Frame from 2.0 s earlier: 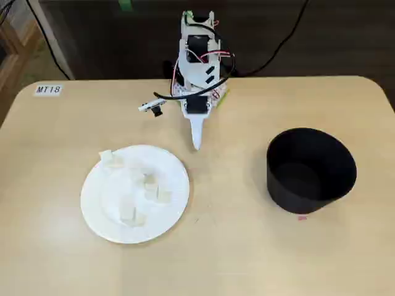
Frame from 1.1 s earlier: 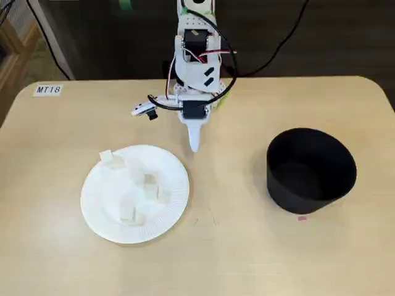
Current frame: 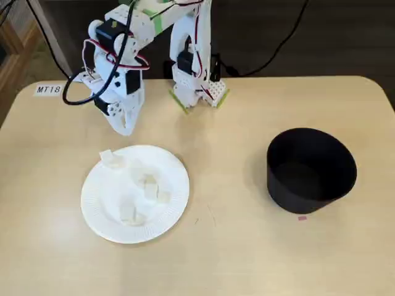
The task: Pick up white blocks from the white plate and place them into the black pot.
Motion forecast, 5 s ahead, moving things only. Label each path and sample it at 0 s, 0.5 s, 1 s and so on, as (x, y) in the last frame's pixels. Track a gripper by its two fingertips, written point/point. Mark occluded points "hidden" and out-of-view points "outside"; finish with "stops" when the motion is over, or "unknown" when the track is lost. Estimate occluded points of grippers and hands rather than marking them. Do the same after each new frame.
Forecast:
white block: (107, 158) (107, 158) (107, 158) (107, 158) (107, 158) (122, 170) hidden hidden (281, 176) stops
white robot gripper: (125, 135)/(129, 134) (96, 152)/(126, 137) (97, 157)/(124, 144) (97, 162)/(121, 150) (100, 165)/(116, 157) (114, 178)/(131, 168) (253, 165)/(253, 158) (314, 164)/(304, 157) (302, 176)/(288, 164) (201, 152)/(204, 149) (151, 158)/(156, 156)

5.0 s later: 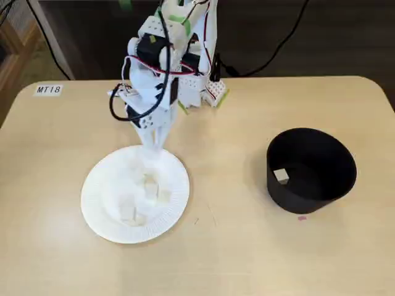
white block: (136, 171) (136, 171) (136, 171) (188, 166) (252, 160) (305, 158) (312, 183) (315, 192) stops
white robot gripper: (151, 158)/(156, 156) (127, 172)/(149, 161) (126, 178)/(148, 168) (184, 175)/(195, 166) (256, 169)/(253, 161) (314, 168)/(303, 163) (313, 171)/(301, 167) (235, 167)/(231, 163) (157, 174)/(158, 167) (133, 196)/(138, 180) (124, 223)/(132, 195)

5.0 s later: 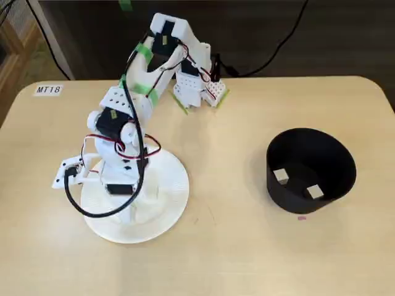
white block: (127, 210) (127, 210) hidden hidden hidden hidden (304, 183) stops
white block: (151, 188) (151, 188) (151, 188) hidden hidden (151, 188) (151, 188) (151, 188) (151, 188) (166, 184) (203, 175)
white robot gripper: (124, 223)/(132, 195) (126, 226)/(132, 202) (132, 224)/(136, 208) (176, 218)/(176, 206) (259, 193)/(253, 185) (308, 175)/(297, 169) (254, 173)/(245, 165) (148, 181)/(150, 171) (149, 194)/(154, 176) (164, 195)/(167, 177) (205, 185)/(204, 171)

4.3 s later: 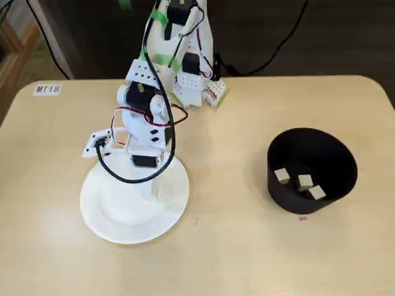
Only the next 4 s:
white block: (151, 188) (188, 179) (226, 170) (258, 165) (272, 173) (285, 182) (291, 186) stops
white robot gripper: (147, 199)/(152, 179) (189, 189)/(189, 173) (230, 180)/(226, 168) (265, 170)/(258, 162) (281, 161)/(275, 155) (297, 152)/(292, 149) (277, 150)/(274, 147) (233, 153)/(232, 149) (198, 155)/(198, 151)

